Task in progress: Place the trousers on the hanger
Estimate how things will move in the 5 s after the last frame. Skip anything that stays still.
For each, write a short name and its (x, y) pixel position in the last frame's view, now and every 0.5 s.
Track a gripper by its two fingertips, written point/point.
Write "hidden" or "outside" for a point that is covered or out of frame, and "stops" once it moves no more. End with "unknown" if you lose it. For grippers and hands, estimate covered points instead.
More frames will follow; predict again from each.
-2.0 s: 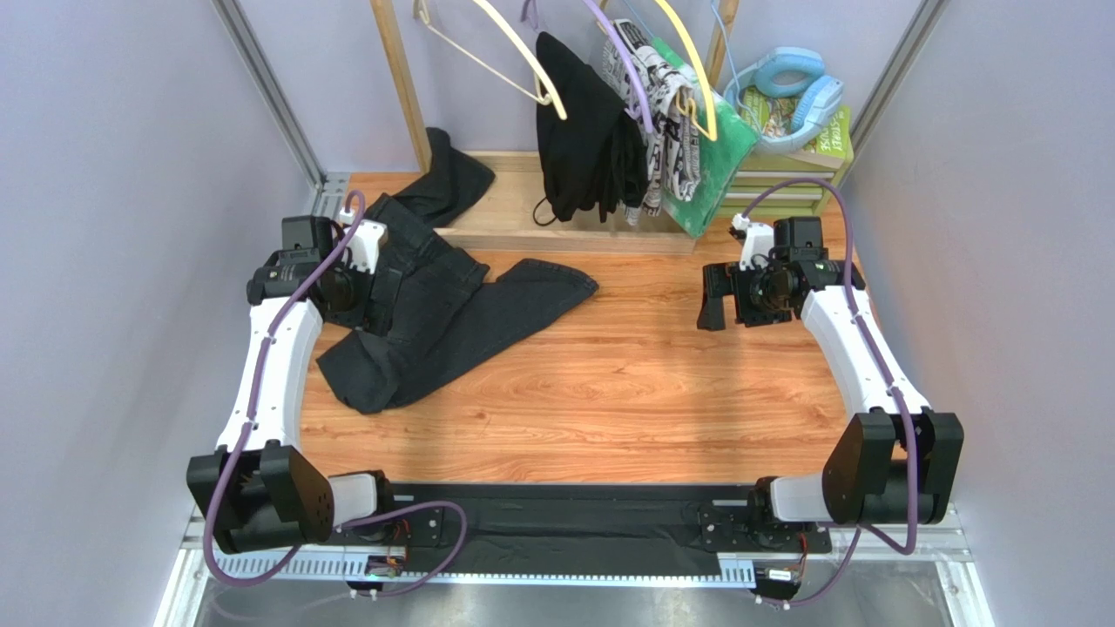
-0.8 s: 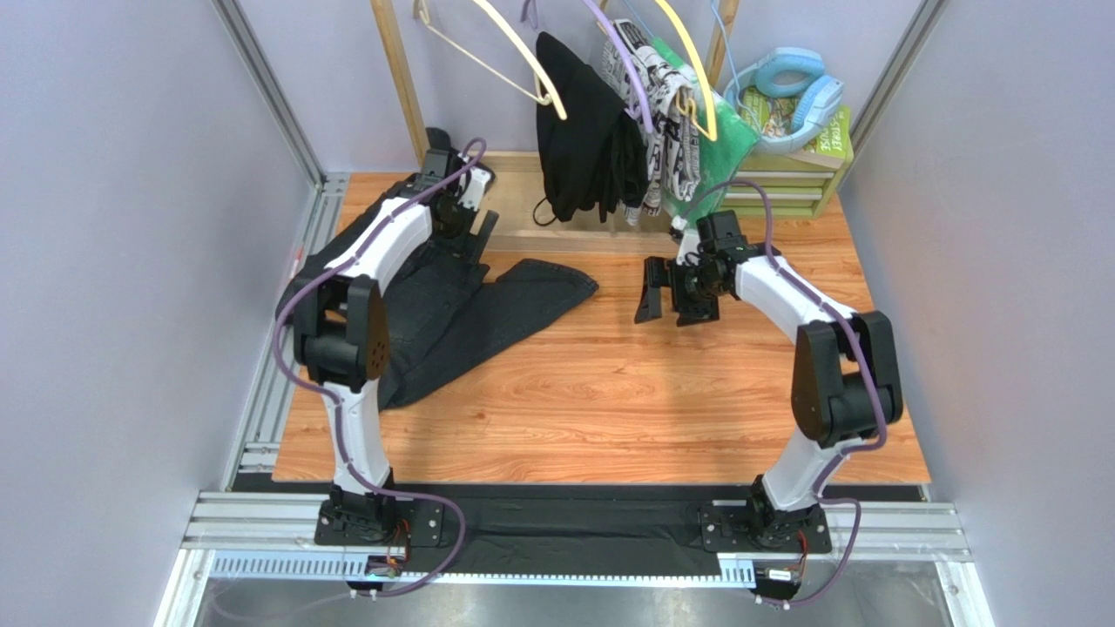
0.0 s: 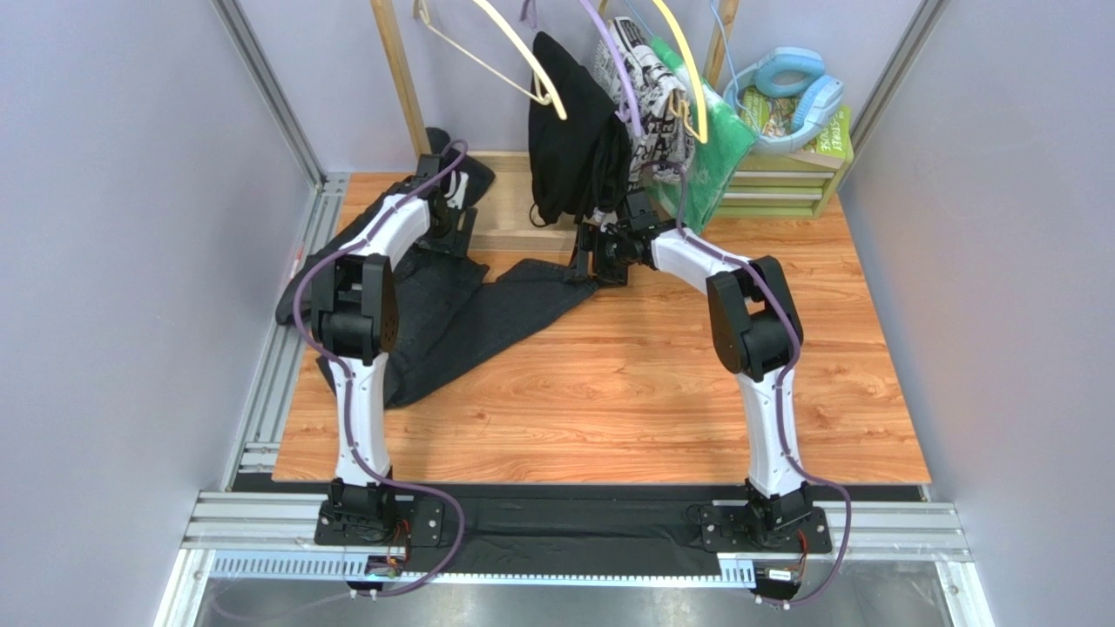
black trousers: (422, 301) (431, 315) (566, 351) (557, 382) (523, 391) (519, 392) (519, 392) (545, 405) (549, 404) (552, 403) (579, 392)
robot's left gripper: (426, 251)/(460, 258) (460, 271)/(462, 271) (595, 307)/(595, 307) (409, 315)/(409, 315) (321, 385)/(345, 389) (384, 215)/(421, 225) (444, 205)/(444, 205) (563, 336)/(565, 354) (405, 312)/(436, 328) (363, 364)/(400, 369) (426, 311)/(426, 311)
robot's right gripper: (564, 282)/(589, 287) (602, 326)/(603, 326) (787, 327)/(788, 328) (799, 353)/(800, 353) (747, 362)/(772, 364) (734, 336)/(767, 342) (737, 320)/(767, 329) (729, 312)/(755, 322) (646, 332)/(675, 324) (650, 312)/(650, 312) (776, 327)/(776, 327)

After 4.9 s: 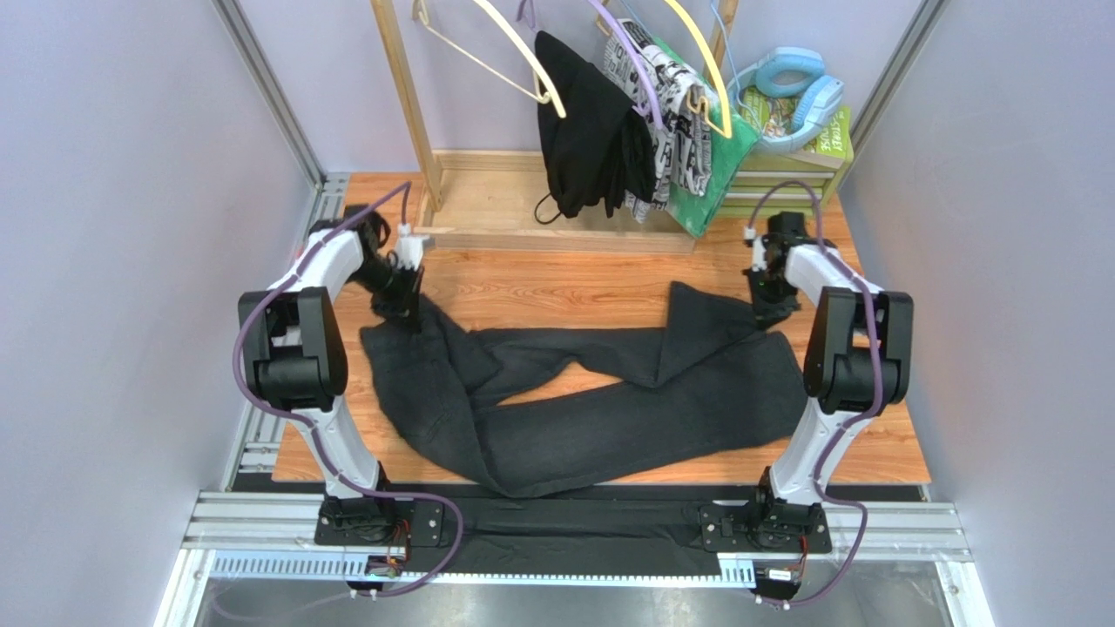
black trousers: (580, 394) (573, 380) (565, 371) (562, 374) (558, 367) stops
robot's left gripper: (420, 331)/(420, 331) (356, 296)/(356, 296) (293, 345)/(328, 342) (350, 343)/(379, 357) (339, 372)/(370, 380) (350, 332)/(383, 339) (348, 331)/(383, 333) (348, 328)/(383, 327) (351, 326)/(382, 325) (347, 307)/(373, 309) (372, 250)/(397, 263)
robot's right gripper: (762, 326)/(763, 326) (815, 307)/(816, 307) (786, 323)/(825, 320) (773, 395)/(792, 391) (788, 358)/(806, 354) (749, 279)/(775, 282) (690, 275)/(712, 280) (715, 273)/(715, 273) (762, 280)/(763, 280) (805, 335)/(806, 335) (803, 270)/(827, 271)

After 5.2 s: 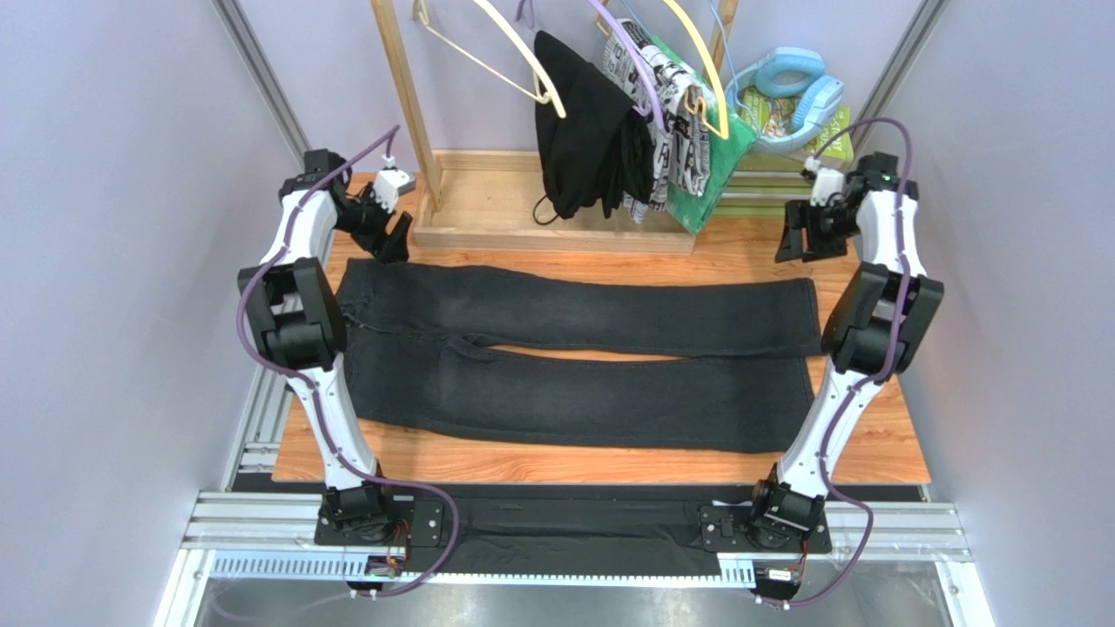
black trousers: (557, 361) (557, 361) (559, 355) (561, 344) (561, 345) (562, 339) (564, 329) (564, 329) (566, 325) (574, 322) (572, 346)
robot's left gripper: (388, 238)/(408, 257) (393, 259)/(405, 277) (384, 265)/(384, 265) (351, 234)/(385, 253) (354, 302)/(387, 323) (350, 380)/(377, 395) (348, 359)/(375, 381) (348, 392)/(368, 421) (351, 386)/(351, 386) (330, 393)/(330, 393) (323, 357)/(337, 376)
robot's right gripper: (780, 261)/(806, 261) (773, 290)/(788, 288) (790, 278)/(790, 278) (771, 267)/(815, 261) (765, 352)/(797, 343) (774, 374)/(801, 365) (788, 348)/(816, 332) (800, 391)/(820, 367) (812, 373)/(813, 373) (820, 390)/(829, 379) (809, 356)/(834, 334)

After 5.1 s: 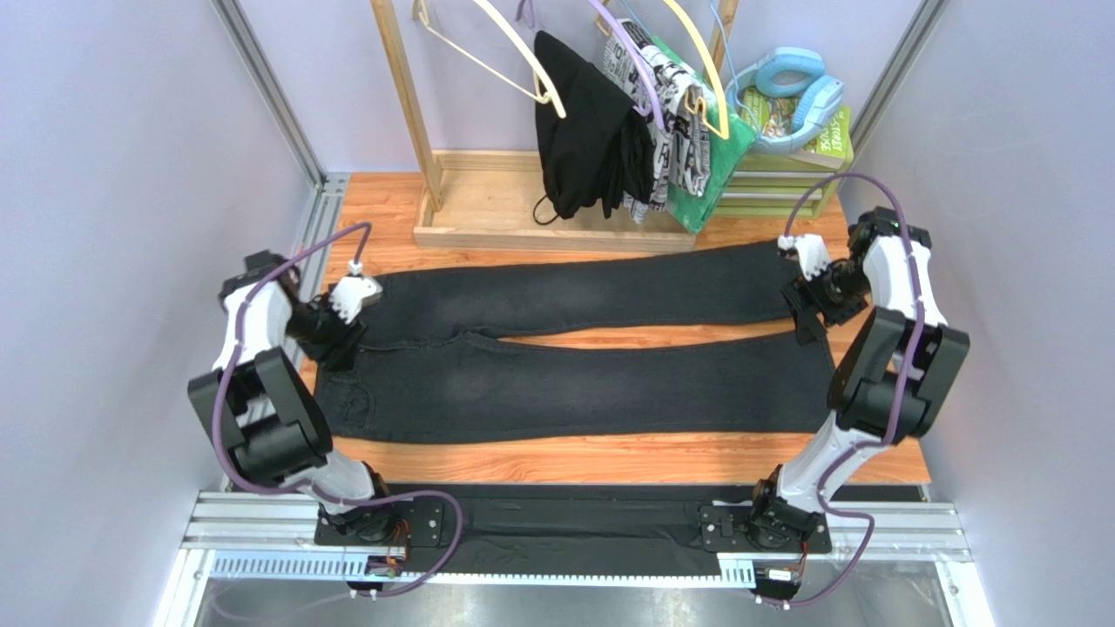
black trousers: (571, 350) (571, 352) (572, 364) (573, 376) (573, 376) (573, 376) (573, 374) (575, 362) (581, 354) (586, 381) (585, 382)
robot's left gripper: (340, 350)/(354, 366) (360, 318)/(374, 327) (362, 333)/(374, 345) (358, 267)/(376, 287) (363, 262)/(380, 280) (360, 267)/(374, 282) (365, 291)/(371, 299) (366, 269)/(366, 269) (341, 301)/(341, 301) (350, 371)/(350, 371) (332, 345)/(332, 345)
robot's right gripper: (800, 342)/(824, 325) (766, 295)/(781, 291) (775, 354)/(791, 348) (801, 280)/(829, 267) (781, 281)/(803, 266) (783, 282)/(784, 281) (782, 281)/(783, 280) (795, 247)/(796, 247) (843, 275)/(843, 274) (819, 367)/(819, 366) (839, 378)/(840, 377)

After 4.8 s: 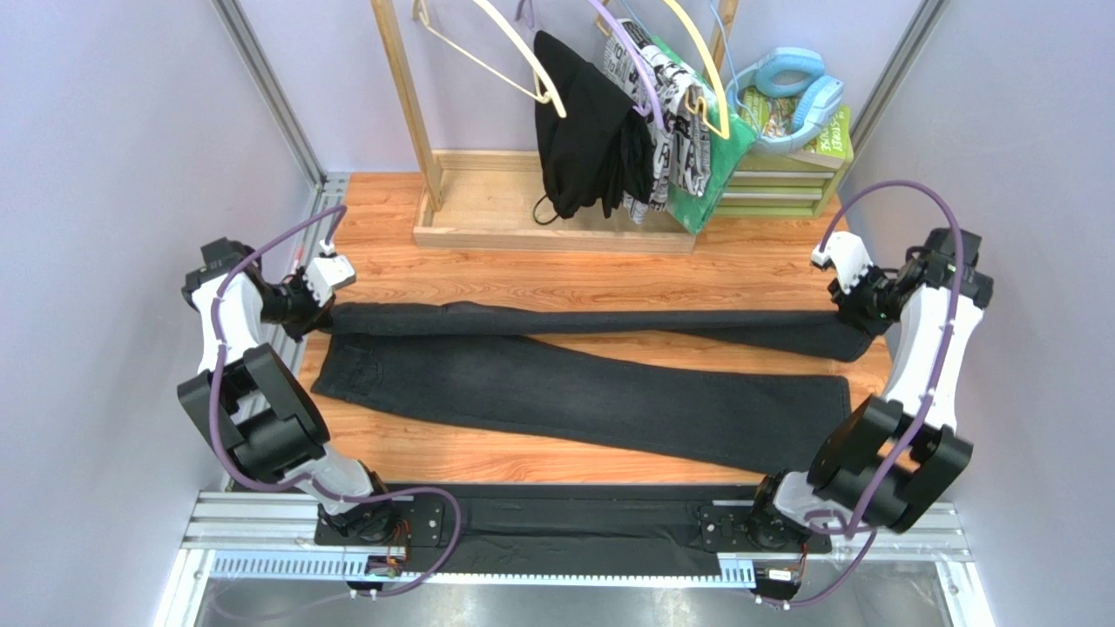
robot's left gripper: (332, 323)/(332, 323) (345, 402)/(345, 402) (347, 378)/(347, 378) (345, 377)/(345, 377) (344, 391)/(344, 391) (332, 403)/(340, 419) (337, 318)/(361, 345) (348, 355)/(371, 370) (351, 327)/(380, 346) (327, 342)/(362, 344) (315, 355)/(346, 351)
robot's right gripper: (844, 318)/(844, 318) (815, 441)/(815, 441) (825, 358)/(825, 358) (842, 386)/(842, 386) (835, 398)/(835, 398) (831, 428)/(848, 400) (829, 355)/(852, 338) (811, 373)/(831, 362) (727, 319)/(746, 309) (550, 317)/(567, 311) (486, 315)/(504, 313)

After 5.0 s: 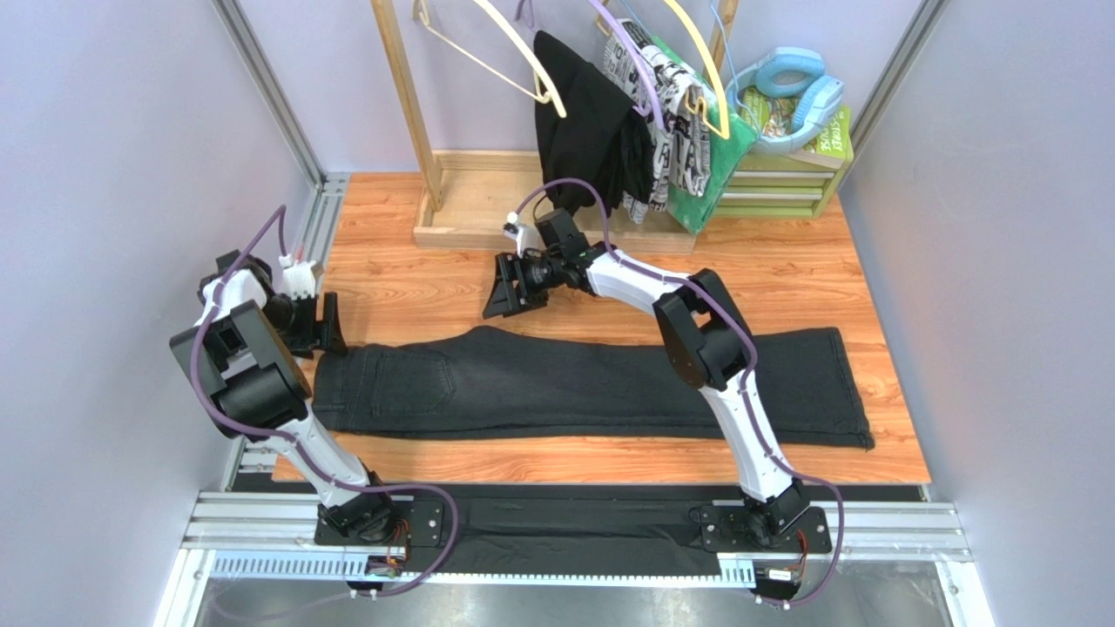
black trousers: (585, 387) (584, 385) (576, 369) (575, 367) (575, 367) (575, 367) (575, 368) (576, 369) (581, 363) (585, 349) (585, 347)
robot's left gripper: (315, 356)/(346, 352) (342, 357)/(342, 357) (315, 323)/(337, 319) (411, 346)/(420, 366) (449, 388)/(448, 414) (443, 383)/(442, 404) (437, 389)/(437, 389) (431, 399)/(429, 415) (441, 359)/(446, 382) (441, 351)/(453, 367) (441, 343)/(455, 362)
robot's right gripper: (485, 317)/(503, 315) (480, 331)/(481, 331) (484, 289)/(509, 284) (628, 380)/(641, 363) (667, 418)/(677, 398) (671, 408)/(679, 390) (681, 397)/(681, 397) (684, 429)/(696, 399) (717, 402)/(745, 380) (748, 346)/(781, 332) (830, 343)/(874, 352)

